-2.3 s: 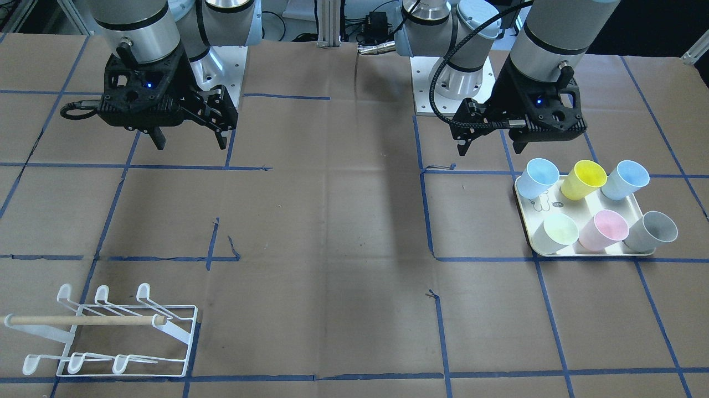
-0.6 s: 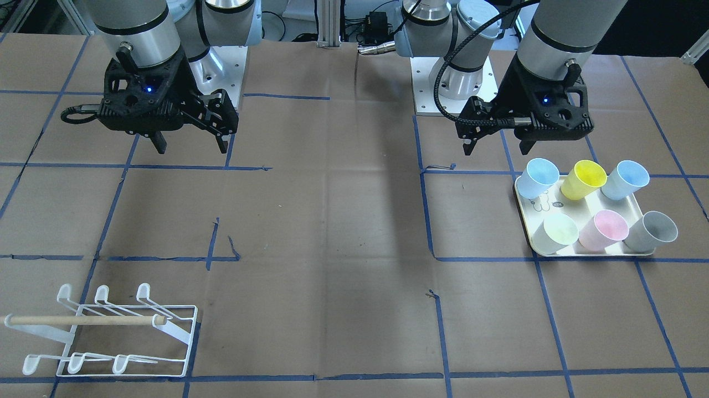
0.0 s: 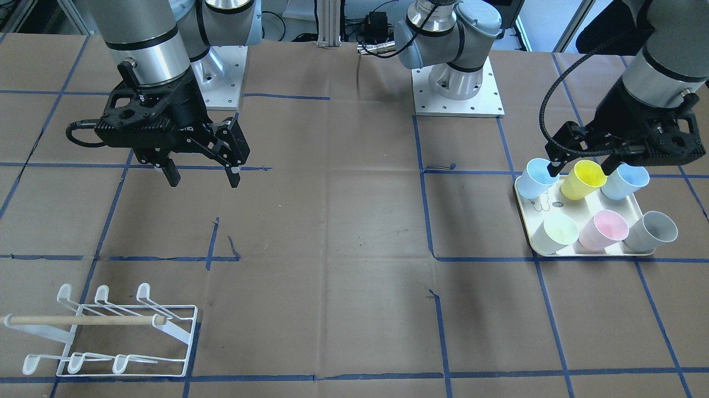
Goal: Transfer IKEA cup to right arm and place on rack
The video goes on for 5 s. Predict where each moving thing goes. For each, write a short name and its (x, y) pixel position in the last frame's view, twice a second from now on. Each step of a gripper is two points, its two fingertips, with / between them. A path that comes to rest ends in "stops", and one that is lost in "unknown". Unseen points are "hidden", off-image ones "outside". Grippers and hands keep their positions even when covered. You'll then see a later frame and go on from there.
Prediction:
white plastic cup: (555, 233) (555, 233) (555, 233) (555, 233) (555, 233) (557, 233) (560, 234) (564, 234) (598, 228) (618, 232) (588, 261)
robot's left gripper: (601, 171)/(552, 173) (610, 197)/(564, 199) (585, 209)/(545, 210) (568, 210)/(531, 212) (560, 222)/(523, 222) (557, 223)/(523, 223) (543, 227)/(539, 227) (556, 226)/(555, 226) (593, 216)/(592, 216) (608, 216)/(607, 216) (580, 244)/(578, 244)
robot's right gripper: (232, 181)/(177, 181) (251, 193)/(202, 195) (275, 191)/(234, 200) (292, 172)/(267, 186) (296, 157)/(281, 174) (312, 146)/(297, 165) (316, 147)/(302, 169) stops

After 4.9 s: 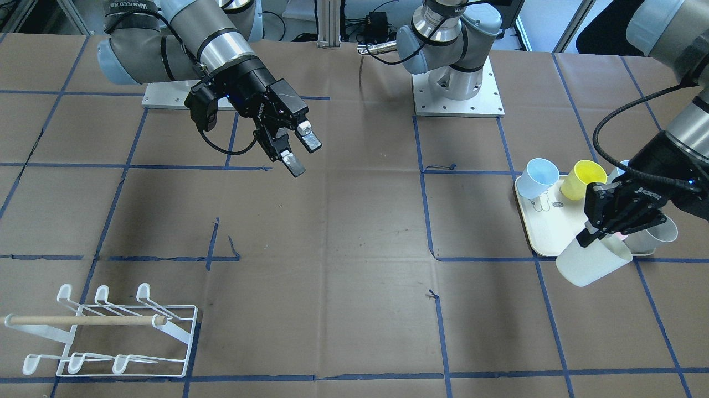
white plastic cup: (594, 261) (546, 265) (497, 258) (444, 226) (400, 203) (373, 191) (367, 189) stops
robot's left gripper: (584, 241)/(582, 241) (546, 254)/(544, 252) (485, 234)/(484, 233) (435, 201)/(434, 200) (383, 173)/(382, 172) (370, 168)/(369, 167) stops
robot's right gripper: (316, 151)/(302, 173) (315, 150)/(302, 173) (308, 155)/(301, 173) (300, 157)/(297, 173) (297, 164)/(295, 176) (298, 164)/(300, 173) (316, 167)/(318, 174) (342, 182)/(342, 186) (352, 193)/(350, 195) (363, 198)/(360, 199) (367, 201)/(363, 202)

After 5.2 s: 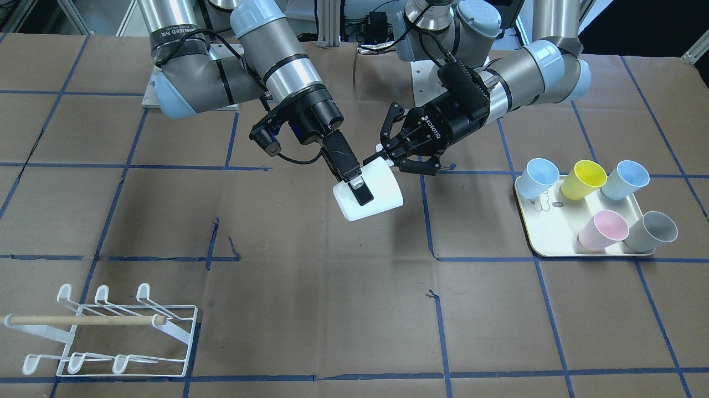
white plastic cup: (368, 190) (367, 190) (367, 190) (337, 209) (274, 249) (197, 299) (120, 348) (88, 370) (99, 364) (110, 358) (129, 366)
robot's left gripper: (365, 169)/(365, 168) (375, 181)/(366, 170) (391, 192)/(365, 155) (446, 205)/(408, 162) (490, 234)/(446, 197) (551, 263)/(504, 249) (558, 253)/(512, 256) (546, 199)/(500, 207) (588, 158)/(540, 166) (612, 138)/(568, 138) (587, 132)/(546, 128)
robot's right gripper: (368, 201)/(364, 202) (368, 200)/(364, 202) (366, 200)/(362, 202) (354, 211)/(352, 212) (273, 251)/(267, 255) (174, 290)/(146, 294) (117, 360)/(73, 361) (96, 393)/(51, 393) (111, 384)/(68, 383) (127, 371)/(86, 369) (132, 364)/(77, 362)

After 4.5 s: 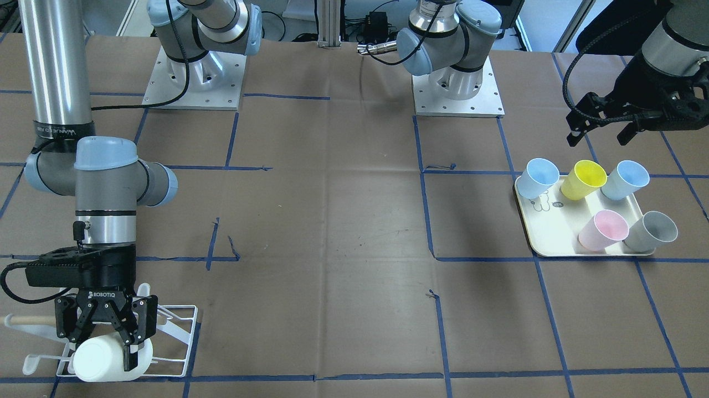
white plastic cup: (111, 358) (129, 366) stops
light blue plastic cup: (538, 178) (538, 178) (538, 178) (538, 178) (538, 178) (538, 178) (540, 178) (563, 176) (601, 169) (626, 183) (618, 216)
robot's left gripper: (611, 138)/(567, 138) (586, 133)/(546, 128) (570, 152)/(532, 148) (551, 163)/(516, 161) (546, 172)/(512, 172) (544, 173)/(512, 174) (535, 172)/(523, 173) (541, 171)/(540, 171) (588, 159)/(587, 159) (625, 167)/(624, 167) (603, 224)/(602, 224)
robot's right gripper: (128, 370)/(86, 369) (131, 364)/(76, 362) (123, 342)/(60, 343) (144, 255)/(73, 264) (189, 169)/(134, 189) (208, 138)/(183, 170) (230, 124)/(230, 159) (225, 118)/(243, 152) (220, 114)/(240, 149) (222, 118)/(241, 152) (224, 119)/(243, 152)

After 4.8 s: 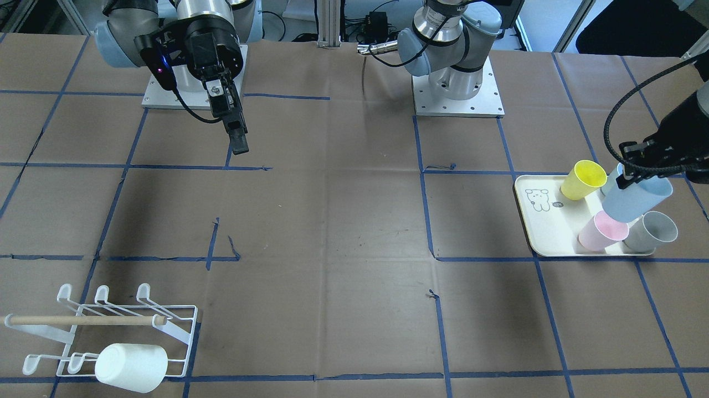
light blue plastic cup: (636, 196) (590, 246) (535, 252) (471, 228) (408, 204) (373, 190) (368, 188) (363, 186) stops
robot's left gripper: (614, 202)/(613, 202) (580, 242)/(579, 242) (514, 221)/(513, 220) (441, 197)/(440, 196) (391, 178)/(390, 177) (367, 167)/(367, 166) stops
robot's right gripper: (222, 118)/(241, 152) (235, 124)/(252, 154) (249, 136)/(262, 160) (265, 144)/(275, 162) (285, 143)/(293, 158) (310, 150)/(313, 161) (319, 160)/(320, 166) (335, 175)/(334, 177) (348, 186)/(344, 187) (354, 192)/(349, 192) (359, 195)/(353, 194)

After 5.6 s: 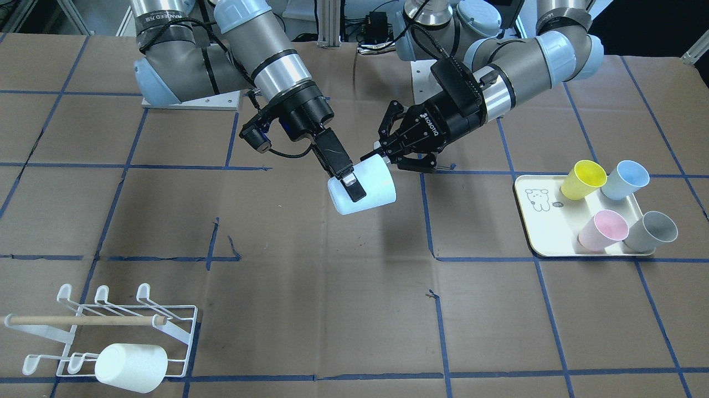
light blue plastic cup: (362, 186) (362, 184) (362, 184) (361, 185) (311, 211) (228, 251) (149, 284) (73, 311) (45, 337) (20, 363) (4, 378)
robot's left gripper: (363, 166)/(362, 165) (364, 167)/(363, 165) (371, 175)/(359, 154) (389, 182)/(361, 136) (445, 202)/(409, 158) (513, 241)/(465, 211) (570, 267)/(517, 254) (576, 226)/(520, 223) (542, 191)/(486, 191) (530, 186)/(477, 186) (527, 177)/(475, 178)
robot's right gripper: (360, 198)/(355, 196) (361, 198)/(356, 196) (361, 196)/(356, 195) (362, 196)/(357, 195) (346, 209)/(343, 208) (247, 256)/(249, 254) (150, 300)/(140, 298) (86, 322)/(59, 320) (23, 366)/outside outside (8, 392)/outside

